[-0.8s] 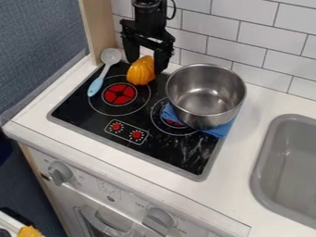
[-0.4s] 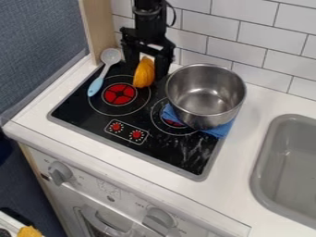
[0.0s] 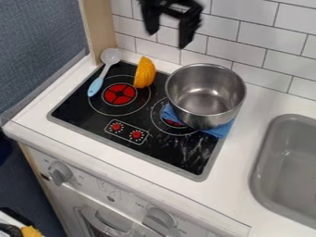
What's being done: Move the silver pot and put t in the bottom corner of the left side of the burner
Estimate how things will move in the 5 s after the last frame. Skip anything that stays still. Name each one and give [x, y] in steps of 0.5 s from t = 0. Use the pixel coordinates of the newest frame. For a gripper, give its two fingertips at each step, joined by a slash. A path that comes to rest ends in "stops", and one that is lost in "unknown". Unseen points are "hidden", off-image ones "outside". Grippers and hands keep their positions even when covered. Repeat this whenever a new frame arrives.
silver pot: [205, 96] [205, 96] [205, 96] [205, 96] [200, 94] [179, 57] [130, 47] [70, 85] [57, 102] [64, 100] [72, 99]
black robot gripper: [152, 33]/[182, 47] [198, 64]/[229, 81] [206, 99]/[235, 119] [212, 117]/[228, 131] [216, 116]/[222, 122] [200, 73]/[206, 79] [159, 60]/[164, 65] [97, 97]/[102, 101] [82, 117]/[87, 121] [85, 109]/[97, 115] [88, 101]/[107, 110]

